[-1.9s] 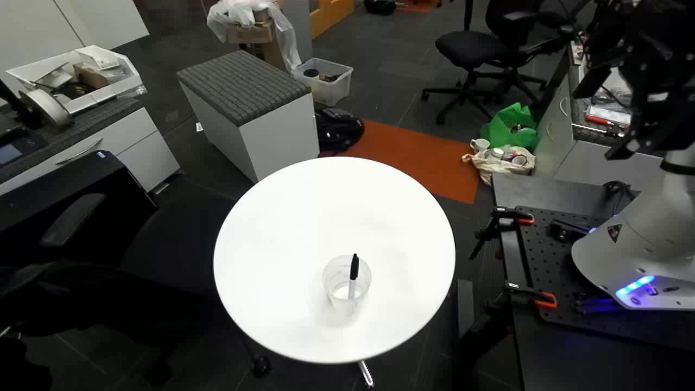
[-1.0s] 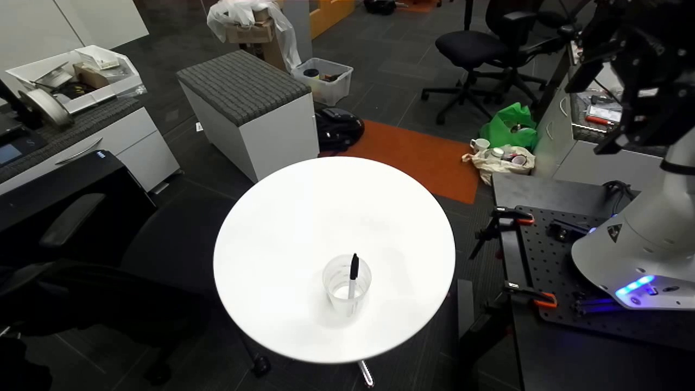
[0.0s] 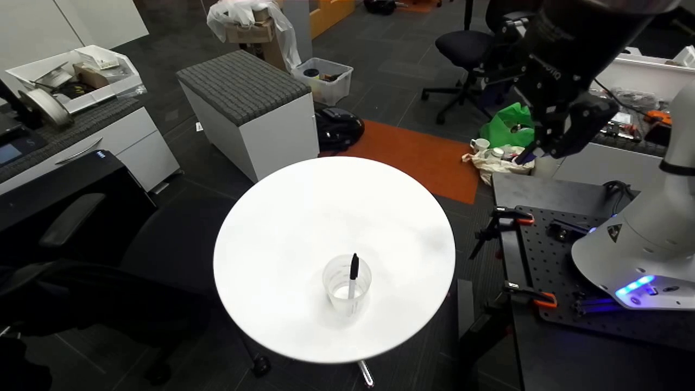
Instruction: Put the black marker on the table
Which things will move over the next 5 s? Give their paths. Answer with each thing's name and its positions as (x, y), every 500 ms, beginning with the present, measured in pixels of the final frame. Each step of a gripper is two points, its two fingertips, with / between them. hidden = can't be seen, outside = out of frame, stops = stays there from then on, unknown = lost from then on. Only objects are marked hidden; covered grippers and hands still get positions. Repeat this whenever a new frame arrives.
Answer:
gripper: (480, 109)/(519, 159) (443, 132)/(488, 174) (412, 160)/(461, 196) (387, 173)/(435, 206) (363, 191)/(409, 222) (343, 206)/(387, 236) (336, 213)/(377, 242) (337, 214)/(377, 242) (335, 220)/(375, 248) (340, 234)/(373, 255) (339, 243)/(370, 260)

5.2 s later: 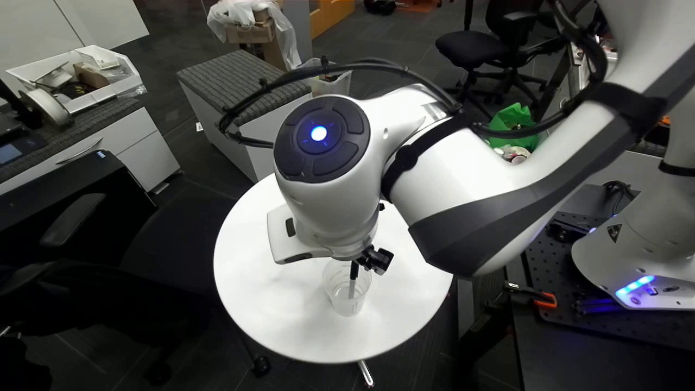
gripper: (333, 247)/(367, 264) (336, 260)/(359, 271) (337, 262)/(358, 273) (337, 266)/(355, 275) (334, 268)/(351, 276) (334, 268)/(348, 275) (334, 268)/(350, 276) (337, 269)/(351, 276) (339, 269)/(353, 277) (342, 269)/(356, 277) (349, 269)/(356, 273)

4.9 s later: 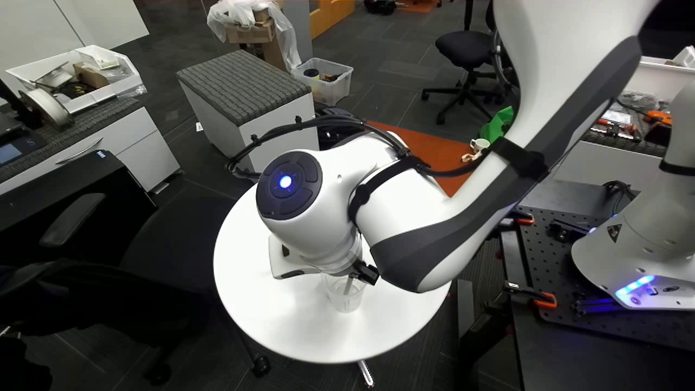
black-capped marker: (351, 274) (352, 274) (352, 274) (352, 275) (354, 269) (354, 256) (350, 237) (342, 216) (332, 207) (318, 209) (304, 211)
gripper: (348, 269)/(356, 273) (350, 269)/(357, 272) (349, 269)/(355, 273) (349, 263)/(356, 266) (356, 251)/(363, 255) (355, 238)/(362, 243) (356, 220)/(363, 225) (350, 200)/(356, 206) (342, 182)/(346, 188) (331, 183)/(334, 189) (313, 196)/(315, 202)

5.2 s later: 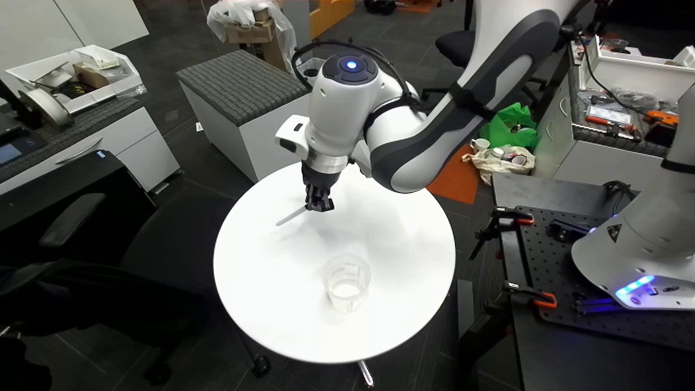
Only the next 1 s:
black-capped marker: (299, 212) (303, 229) (305, 240)
gripper: (309, 201)/(311, 207) (307, 214)/(309, 219) (306, 211)/(312, 229)

